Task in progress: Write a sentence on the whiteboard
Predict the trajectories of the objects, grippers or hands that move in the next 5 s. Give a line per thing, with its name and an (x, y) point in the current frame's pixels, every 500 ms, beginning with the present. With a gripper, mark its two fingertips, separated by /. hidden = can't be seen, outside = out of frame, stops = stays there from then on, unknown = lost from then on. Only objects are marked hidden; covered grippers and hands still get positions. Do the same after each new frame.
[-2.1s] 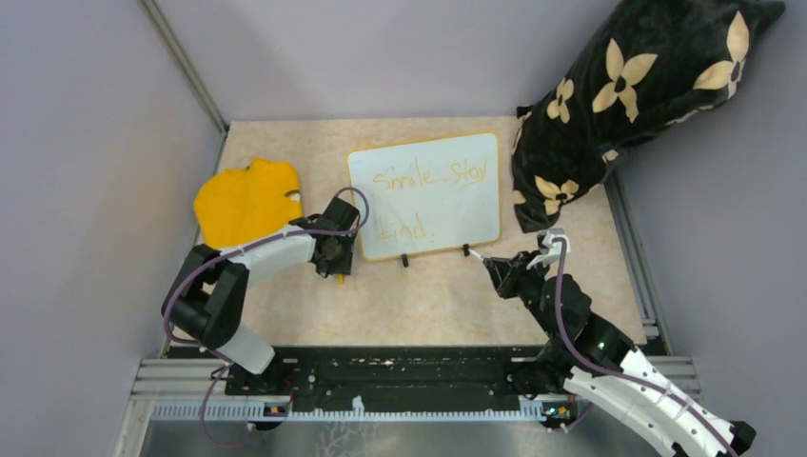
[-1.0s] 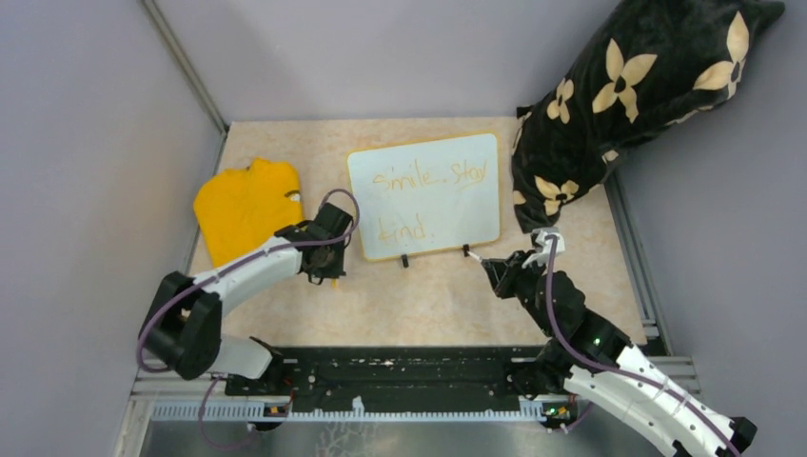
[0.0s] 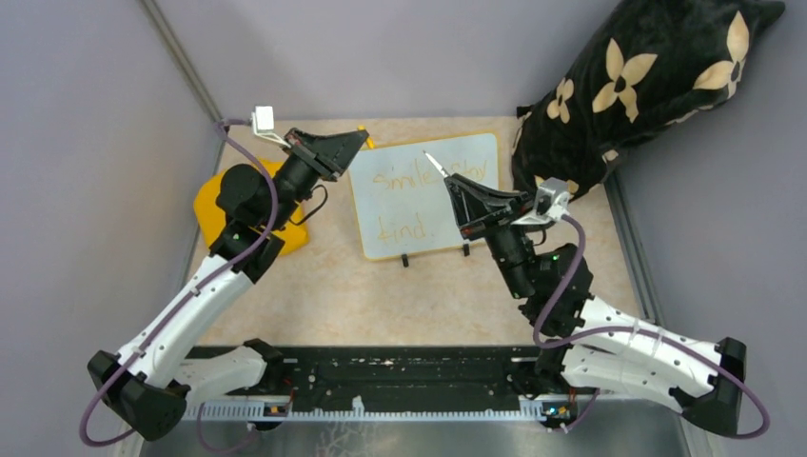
white marker pen: (446, 177) (429, 167) (416, 172) (402, 177) (402, 177) (400, 176) (399, 174) (397, 172) (401, 164) (406, 157) (409, 155)
yellow marker cap: (366, 136) (361, 128) (361, 131) (362, 135) (364, 137) (366, 140) (368, 141) (370, 142) (377, 134) (384, 128) (391, 129)
robot's left gripper: (364, 131)/(364, 131) (357, 122)/(357, 122) (358, 127)/(358, 127) (359, 130)/(359, 130) (361, 133)/(361, 133) (363, 135)/(363, 135) (364, 136)/(364, 136) (368, 139)/(368, 139) (378, 127)/(378, 127) (384, 124)/(384, 124) (391, 126)/(391, 126)
robot's right gripper: (450, 175)/(453, 174) (433, 165)/(436, 164) (409, 178)/(412, 176) (406, 175)/(408, 173) (406, 175)/(409, 173) (405, 175)/(407, 173) (405, 175)/(407, 173) (401, 172)/(403, 170) (405, 159)/(408, 158) (409, 154)/(412, 153) (411, 153)/(414, 151)

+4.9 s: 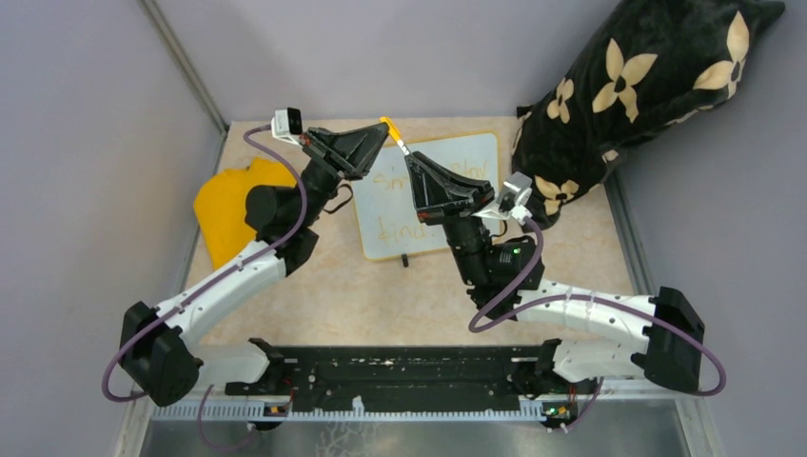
white marker pen: (409, 155) (412, 155) (418, 152) (420, 150) (412, 157) (416, 160) (416, 166) (400, 179) (390, 189) (376, 220) (359, 258)
yellow marker cap: (391, 129) (395, 128) (402, 125) (405, 122) (392, 131) (396, 134) (394, 144) (376, 161) (367, 171) (353, 197) (342, 234)
robot's left gripper: (390, 126)/(390, 126) (396, 128)/(396, 128) (408, 126)/(408, 126) (410, 125)/(410, 125) (392, 135)/(392, 135) (432, 186)/(428, 190) (396, 163)/(395, 174) (395, 156)/(396, 163) (391, 164)/(391, 164) (376, 188)/(377, 188) (357, 246)/(358, 246)
robot's right gripper: (411, 153)/(414, 151) (414, 152)/(417, 150) (421, 149)/(424, 148) (422, 147)/(425, 146) (413, 154)/(416, 152) (421, 153)/(424, 151) (420, 168)/(422, 165) (406, 180)/(409, 177) (398, 186)/(401, 183) (396, 223)/(424, 197) (432, 257)/(463, 245)

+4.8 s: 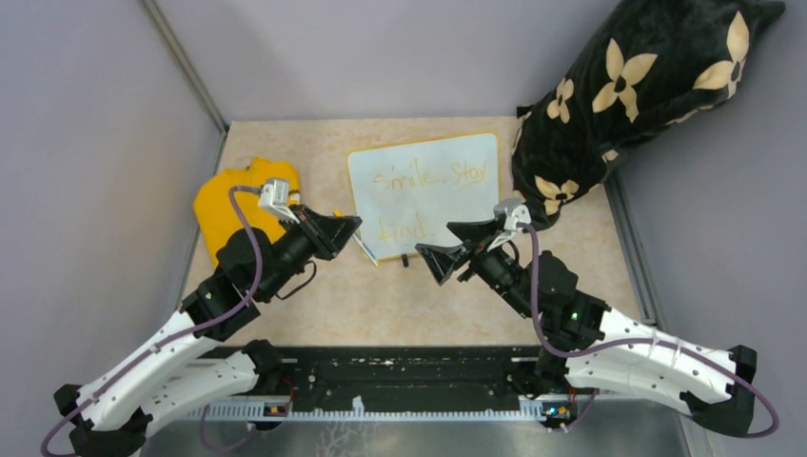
white marker pen: (361, 244) (357, 274) (353, 304) (357, 301) stops
yellow marker cap: (342, 218) (342, 252) (343, 285) (347, 282) (351, 280) stops
robot's left gripper: (358, 218)/(359, 218) (350, 280)/(352, 280) (351, 287)/(352, 286) (354, 284)/(356, 283) (354, 284)/(359, 282) (354, 285)/(363, 279) (337, 287)/(363, 274) (326, 261)/(358, 248) (318, 222)/(354, 222) (312, 173)/(351, 179) (319, 156)/(356, 161)
robot's right gripper: (418, 242)/(447, 223) (441, 257)/(474, 249) (450, 256)/(484, 251) (451, 255)/(484, 250) (452, 254)/(485, 249) (453, 254)/(486, 249) (453, 252)/(486, 248) (434, 221)/(478, 222) (481, 180)/(522, 195) (558, 130)/(607, 153) (479, 164)/(527, 164)

